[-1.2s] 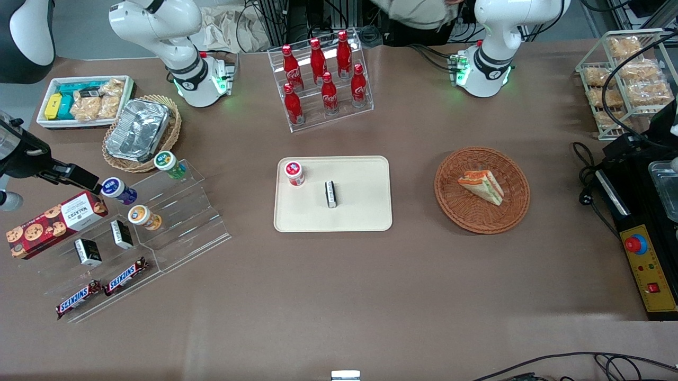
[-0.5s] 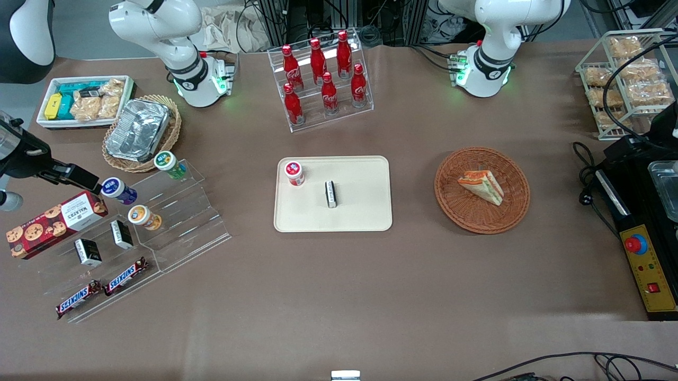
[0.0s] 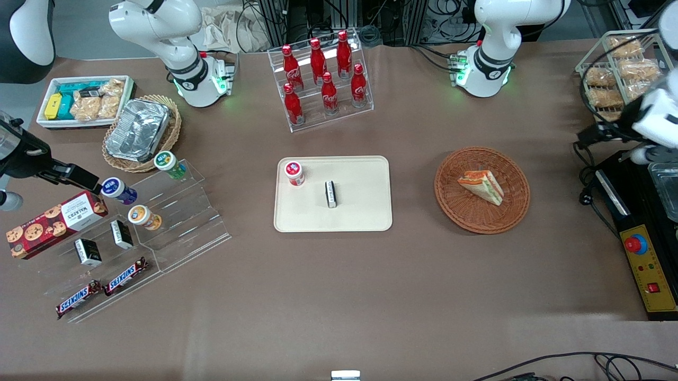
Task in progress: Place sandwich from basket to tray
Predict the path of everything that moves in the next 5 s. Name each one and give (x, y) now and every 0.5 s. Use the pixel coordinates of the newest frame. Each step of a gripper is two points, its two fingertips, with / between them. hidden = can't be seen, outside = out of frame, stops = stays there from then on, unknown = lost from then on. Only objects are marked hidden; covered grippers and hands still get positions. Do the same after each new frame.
wrapped triangular sandwich: (483, 186) (483, 186) (483, 186) (483, 186) (483, 186) (483, 186) (483, 186) (483, 187) (490, 188) (509, 182) (533, 169)
gripper: (579, 146)/(618, 139) (531, 146)/(564, 135) (506, 162)/(530, 146) (496, 177)/(514, 157) (489, 184)/(504, 162) (484, 185)/(498, 164) (477, 186)/(490, 166) (477, 185)/(489, 169) (483, 189)/(487, 183) (511, 173)/(514, 169) (539, 154)/(544, 151)

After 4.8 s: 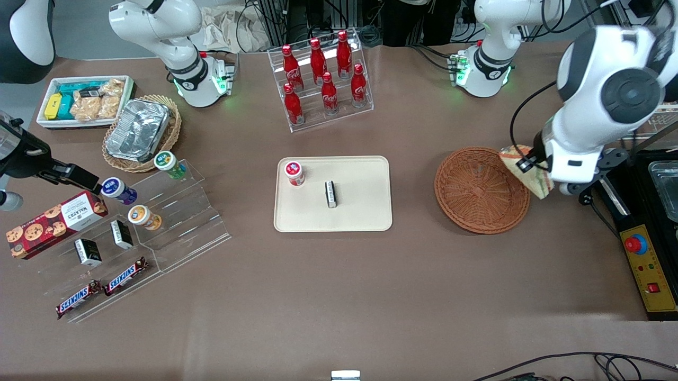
wrapped triangular sandwich: (529, 171) (540, 165) (506, 165) (458, 173) (419, 185) (386, 195) (378, 198) stops
gripper: (530, 160)/(535, 156) (541, 153)/(547, 150) (506, 151)/(512, 149) (453, 155)/(459, 153) (406, 172)/(411, 171) (382, 181)/(387, 181) (375, 185)/(380, 185) (372, 185)/(389, 184) (390, 194)/(420, 190) (474, 194)/(509, 188) (527, 184)/(567, 176)

